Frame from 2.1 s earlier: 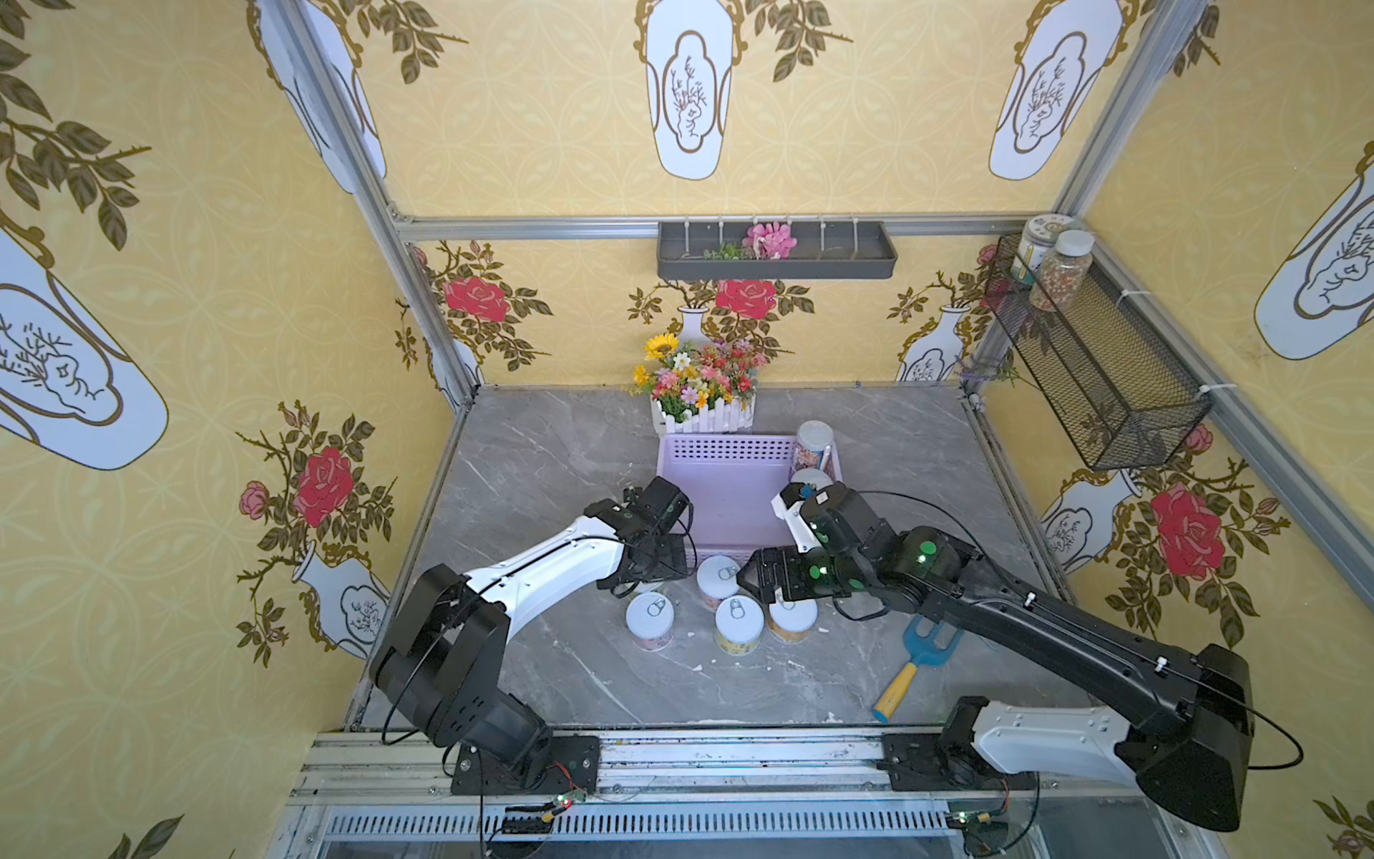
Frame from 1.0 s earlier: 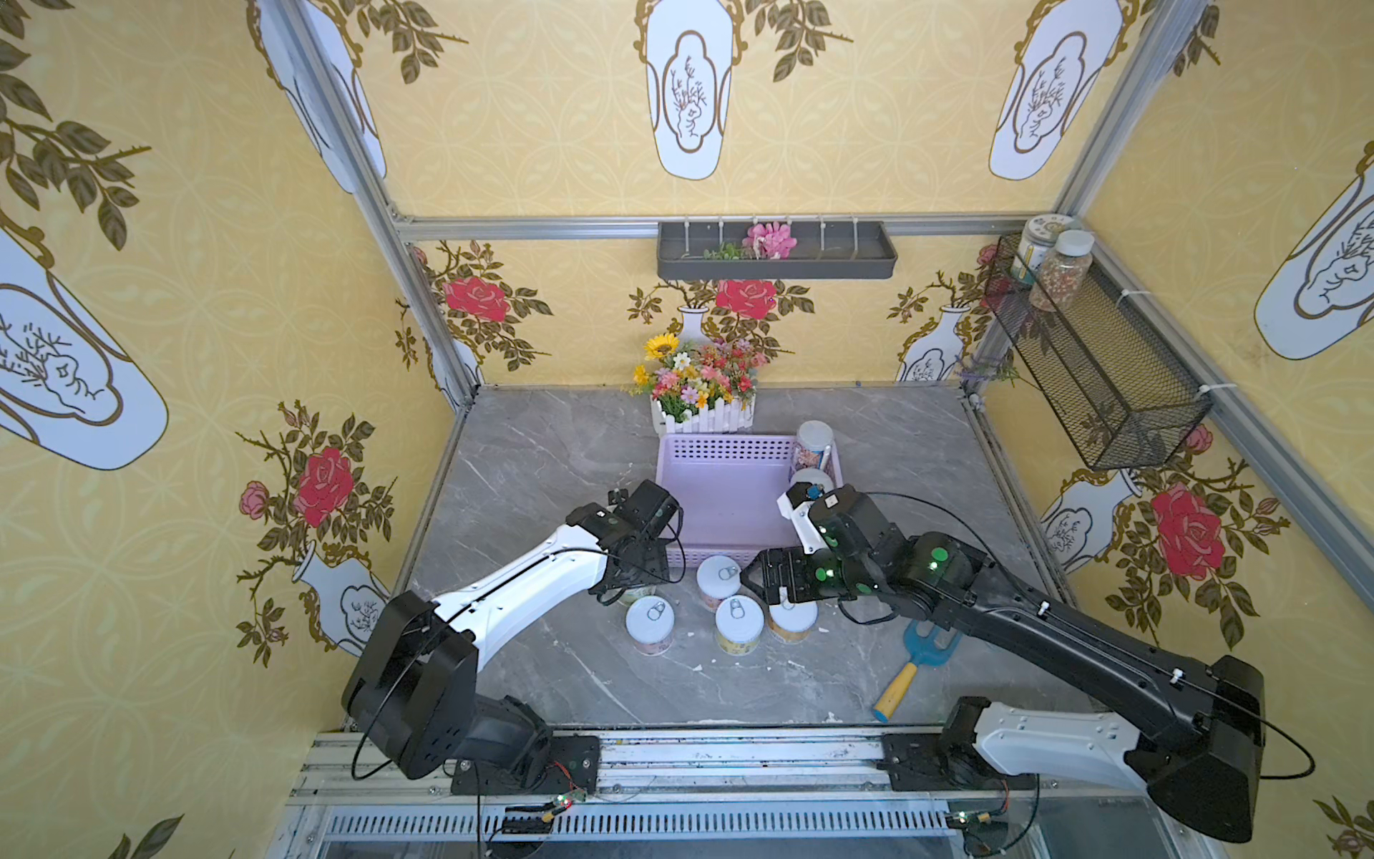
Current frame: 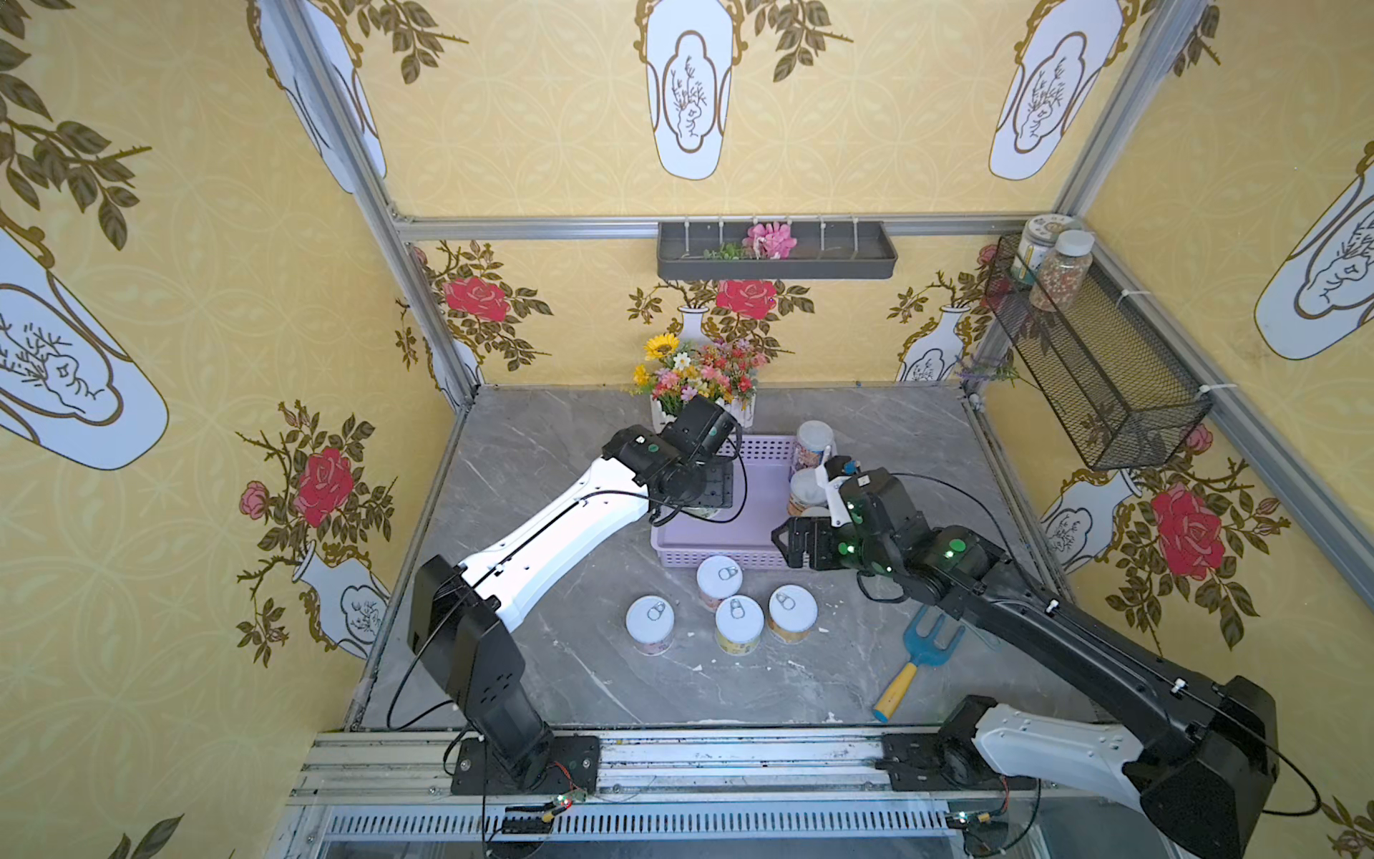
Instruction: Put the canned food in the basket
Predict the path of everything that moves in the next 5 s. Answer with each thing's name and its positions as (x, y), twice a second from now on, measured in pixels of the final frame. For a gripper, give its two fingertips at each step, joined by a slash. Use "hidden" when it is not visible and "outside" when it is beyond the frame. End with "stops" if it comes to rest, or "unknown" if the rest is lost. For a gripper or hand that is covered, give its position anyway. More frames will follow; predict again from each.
green-label can: (700, 500) (749, 472) (769, 460) stops
robot's left gripper: (675, 486)/(722, 487) (728, 460)/(771, 464) (748, 447)/(789, 450) (745, 449)/(784, 452) (749, 458)/(787, 459) (749, 456)/(793, 455) (752, 446)/(797, 445) (723, 470)/(771, 468) (670, 563)/(714, 555) (640, 618)/(681, 599) (634, 620)/(677, 602)
robot's right gripper: (772, 537)/(821, 535) (823, 516)/(867, 524) (821, 522)/(862, 526) (822, 522)/(864, 526) (822, 529)/(863, 534) (822, 532)/(863, 539) (822, 534)/(863, 541) (782, 558)/(830, 553) (727, 615)/(776, 589) (715, 626)/(764, 594) (715, 632)/(763, 601)

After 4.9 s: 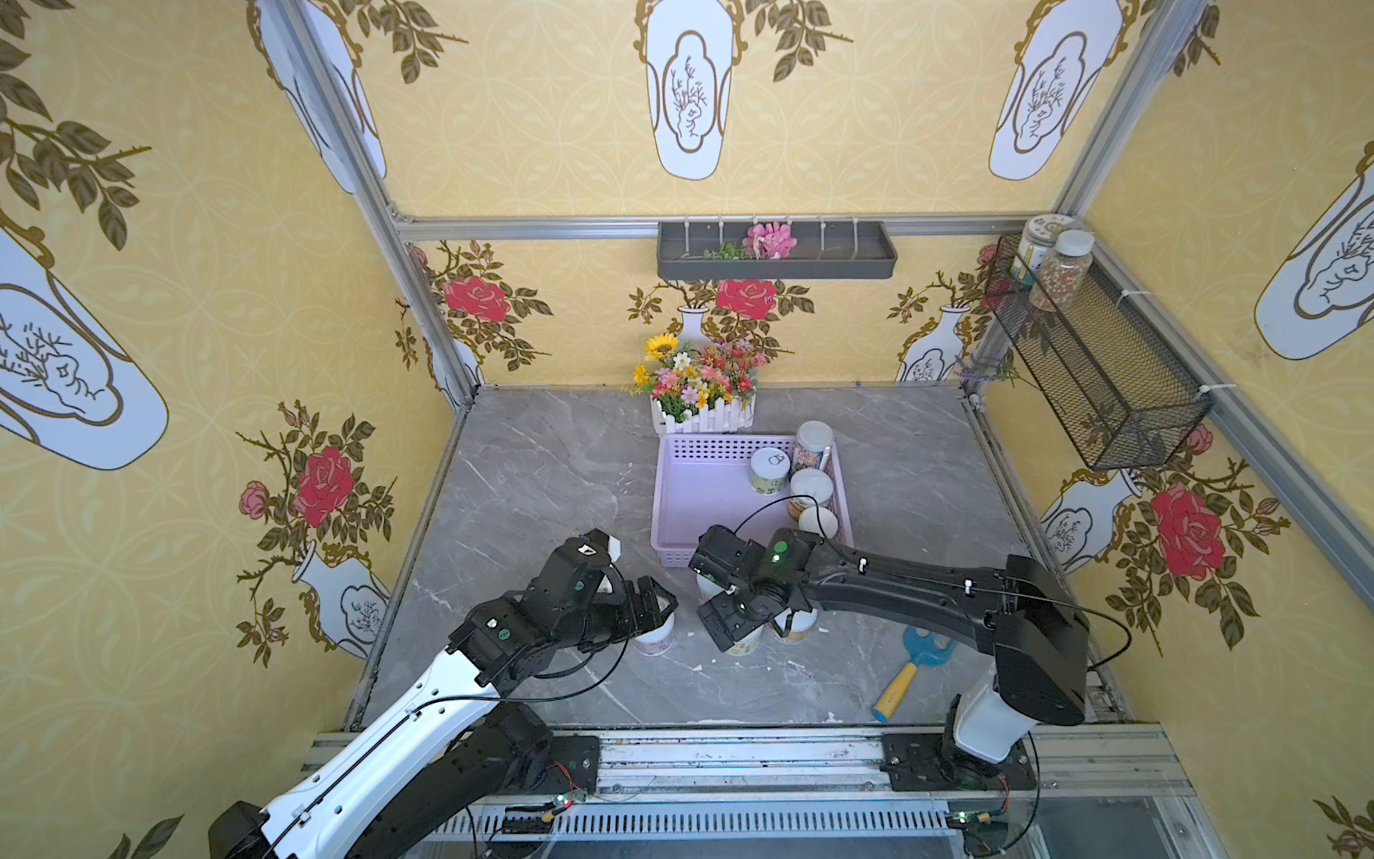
yellow-label can: (739, 625) (739, 625) (739, 625) (739, 625) (739, 625) (744, 620) (769, 565) (769, 517) (763, 506) stops
robot's left gripper: (634, 620)/(676, 602) (635, 620)/(677, 604) (635, 621)/(678, 604) (635, 621)/(678, 604) (634, 621)/(677, 604) (638, 617)/(681, 602) (672, 612)/(718, 607) (679, 567)/(724, 560) (670, 531)/(716, 519) (655, 528)/(701, 516) (651, 532)/(697, 520)
robot's right gripper: (715, 630)/(763, 598) (714, 634)/(758, 607) (722, 641)/(763, 615) (721, 641)/(761, 615) (721, 639)/(760, 616) (720, 630)/(760, 607) (751, 577)/(794, 562) (751, 513)/(794, 502) stops

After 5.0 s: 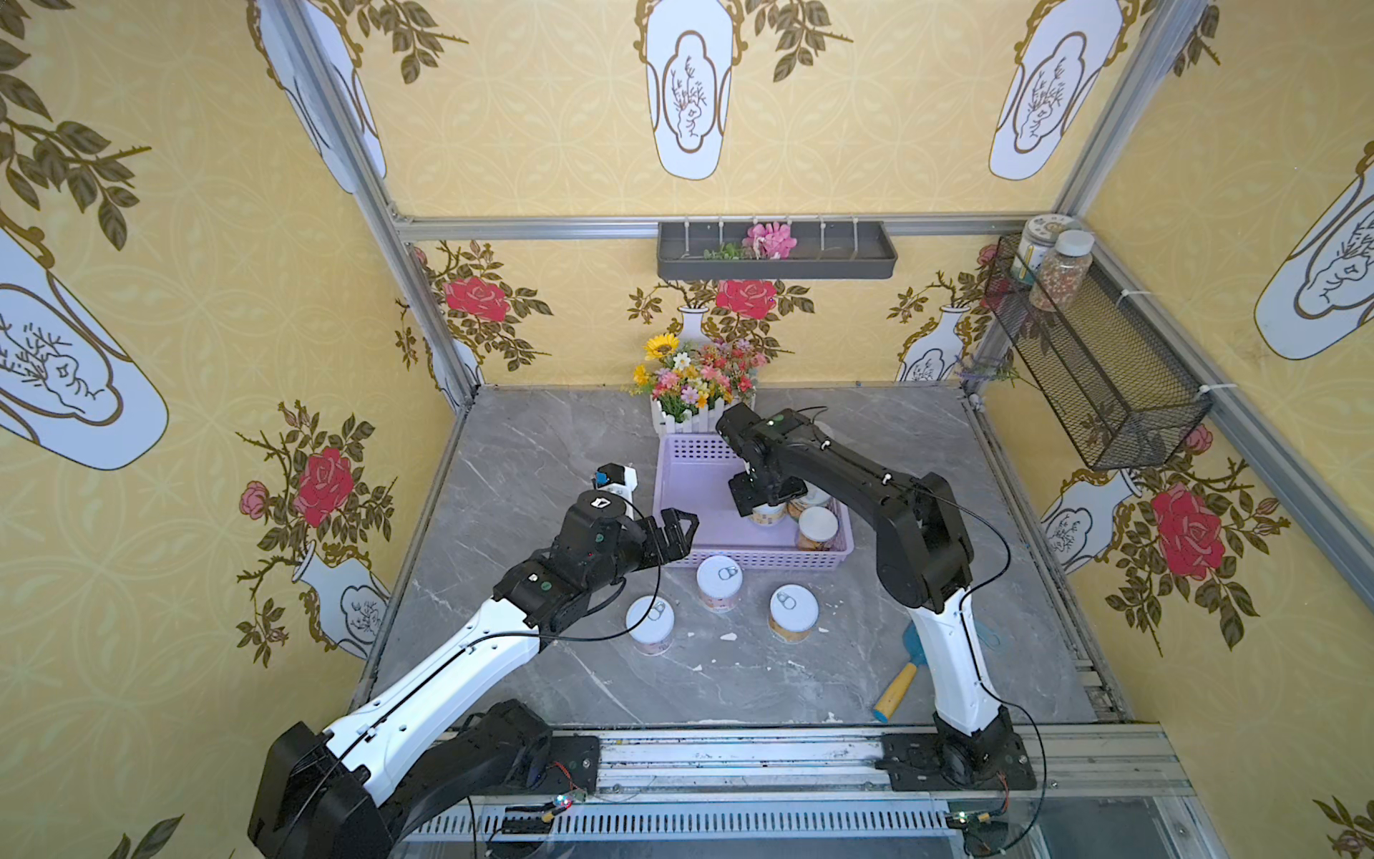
orange-label can: (792, 614) (792, 614) (792, 614) (792, 614) (792, 614) (792, 614) (792, 614) (792, 614) (792, 614) (789, 595) (781, 539)
robot's left gripper: (651, 532)/(697, 520) (659, 542)/(705, 531) (655, 545)/(702, 534) (646, 546)/(697, 536) (678, 594)/(732, 596) (691, 611)/(742, 615) (694, 614)/(744, 618) (691, 612)/(741, 615) (689, 613)/(740, 616) (689, 610)/(739, 613) (675, 566)/(720, 561)
robot's right gripper: (749, 507)/(787, 494) (750, 509)/(788, 496) (747, 507)/(790, 493) (746, 504)/(794, 490) (758, 558)/(811, 541) (770, 603)/(824, 588) (767, 612)/(821, 595) (768, 618)/(817, 604) (769, 620)/(814, 611) (771, 610)/(816, 600) (760, 542)/(806, 536)

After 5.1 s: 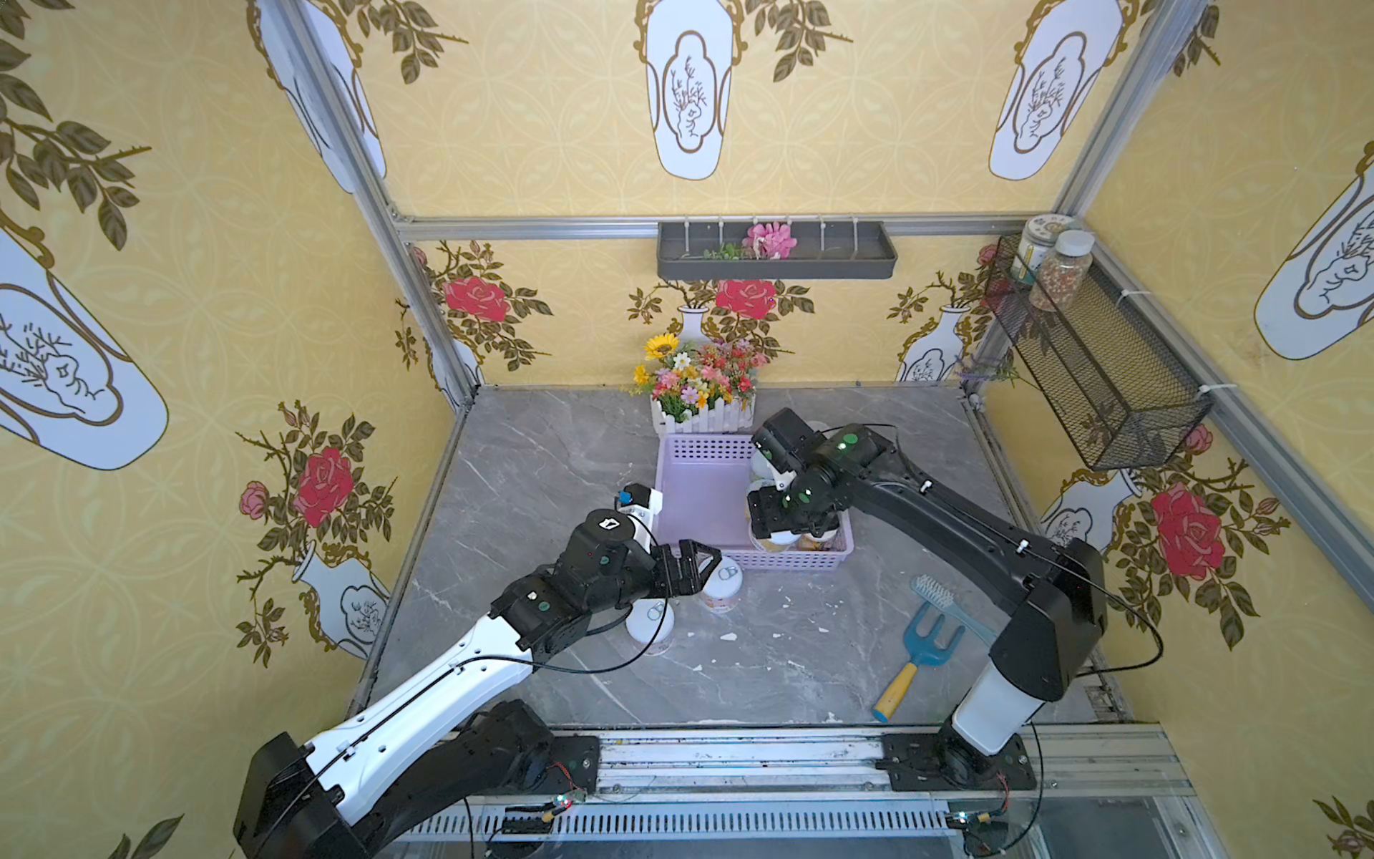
orange-label can: (779, 528) (744, 515) (737, 521) (751, 530) (766, 532) stops
robot's left gripper: (675, 560)/(720, 556) (664, 557)/(707, 551) (656, 555)/(699, 546) (656, 557)/(701, 549) (672, 567)/(719, 564) (673, 569)/(721, 566) (673, 569)/(721, 565) (659, 552)/(712, 545) (615, 601)/(675, 592) (618, 622)/(677, 614) (622, 625)/(677, 620)
robot's right gripper: (755, 529)/(800, 524) (722, 505)/(765, 501) (715, 515)/(757, 511) (730, 534)/(772, 530) (749, 532)/(791, 530) (754, 537)/(796, 533) (750, 537)/(798, 533) (747, 525)/(802, 519) (735, 557)/(789, 549) (735, 578)/(781, 568) (739, 577)/(781, 570)

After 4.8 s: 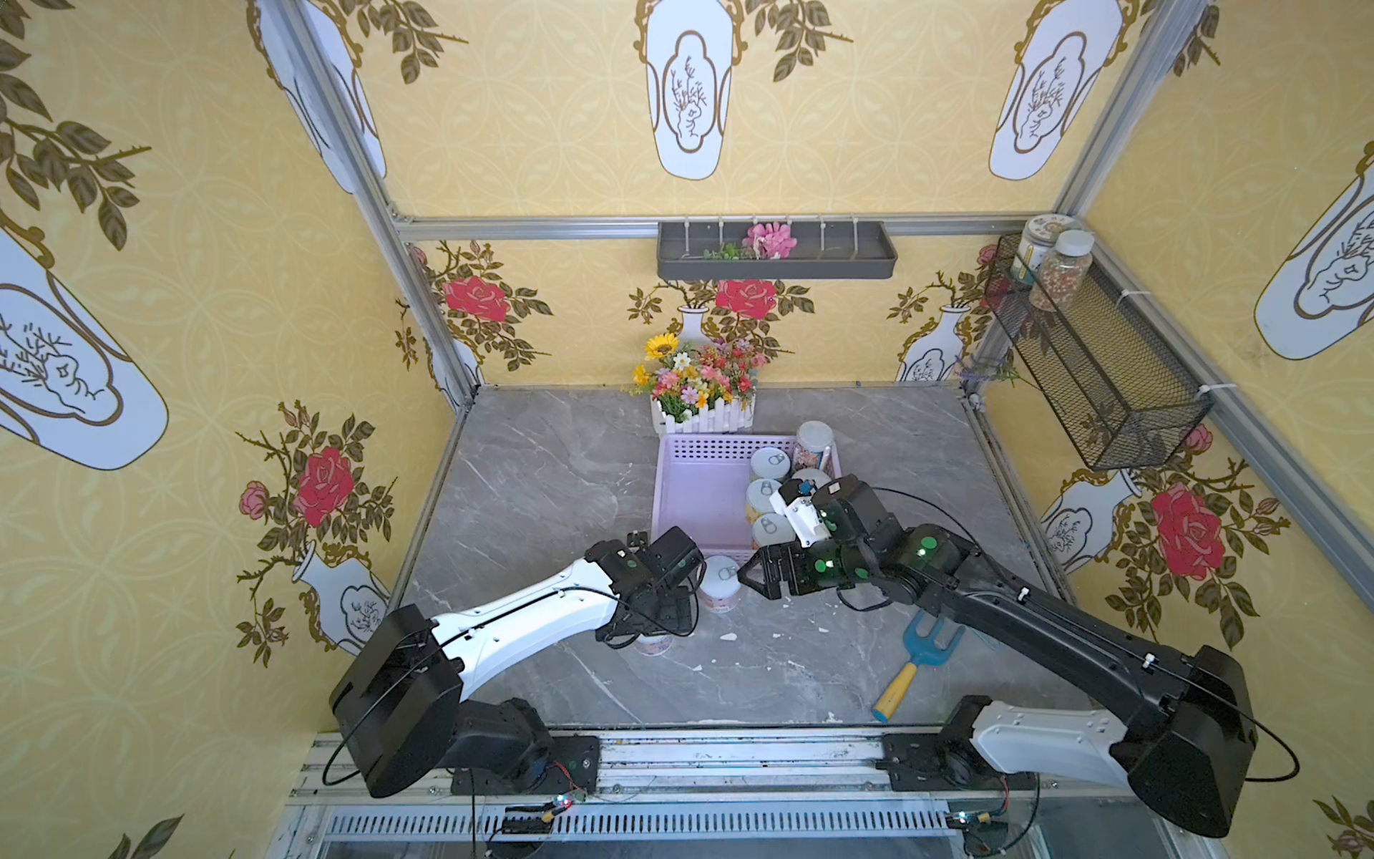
pink-label can: (650, 623) (650, 623) hidden hidden hidden (706, 505) (715, 487) (723, 470) stops
robot's left gripper: (619, 625)/(677, 619) (629, 626)/(678, 622) (630, 626)/(677, 622) (628, 604)/(676, 600) (646, 549)/(695, 549) (684, 493)/(728, 496) (699, 464)/(740, 470) (705, 450)/(745, 456) (707, 447)/(746, 452) (711, 457)/(749, 462) (710, 462)/(750, 467)
robot's right gripper: (739, 576)/(782, 568) (738, 579)/(779, 571) (739, 579)/(780, 571) (741, 577)/(782, 568) (748, 551)/(790, 543) (758, 521)/(802, 516) (769, 507)/(810, 504) (771, 513)/(813, 505) (782, 509)/(826, 501) (786, 512)/(832, 506) (788, 523)/(833, 517)

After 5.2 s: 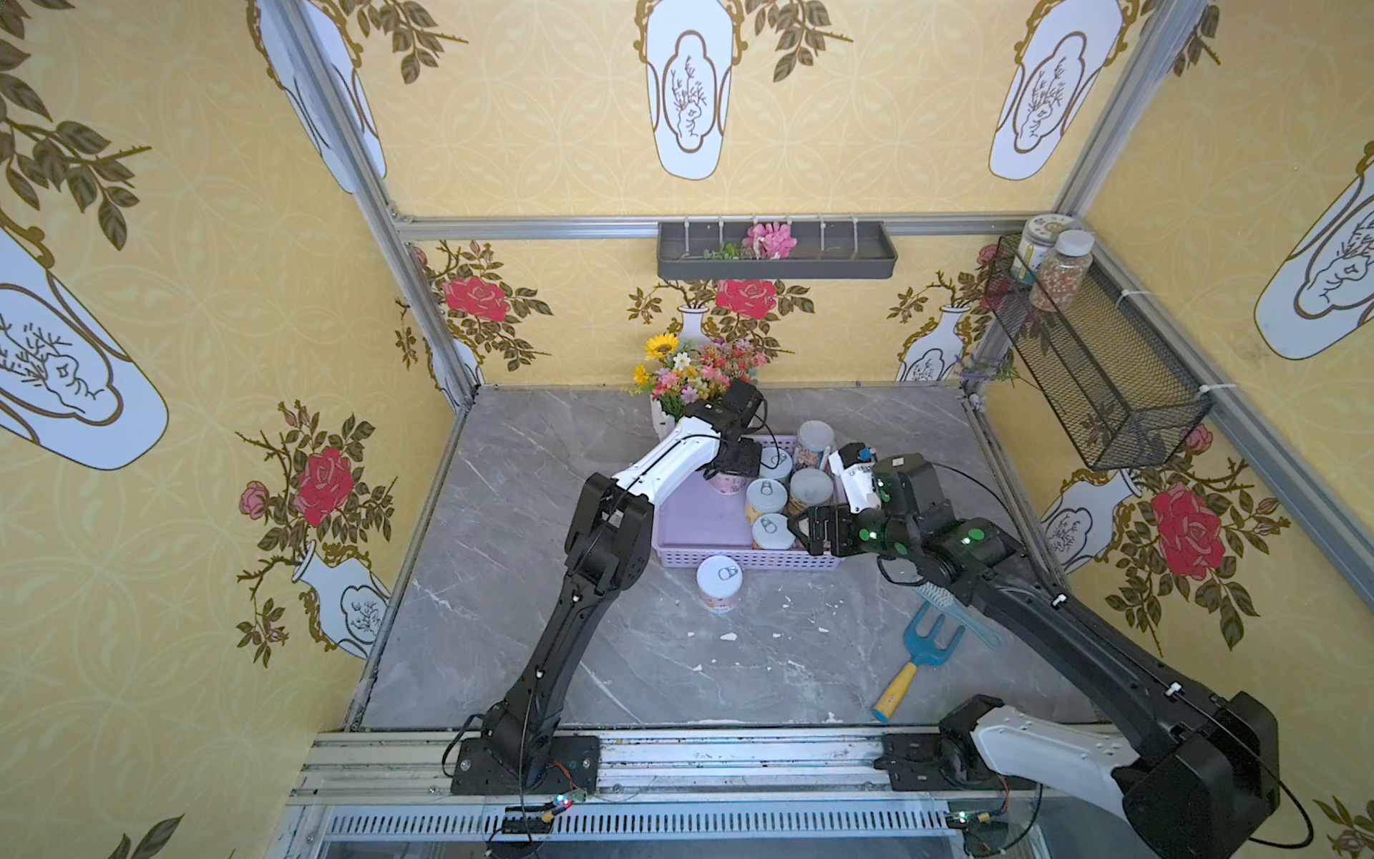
robot's left gripper: (708, 463)/(751, 468) (711, 444)/(759, 448) (699, 453)/(752, 455) (676, 517)/(728, 514) (646, 600)/(697, 590) (640, 617)/(686, 601) stops
robot's right gripper: (788, 524)/(833, 518) (789, 528)/(834, 523) (789, 529)/(835, 527) (755, 544)/(803, 534) (719, 580)/(769, 563) (697, 583)/(749, 567) (697, 581)/(751, 570) (695, 576)/(748, 567) (694, 581)/(747, 570) stops

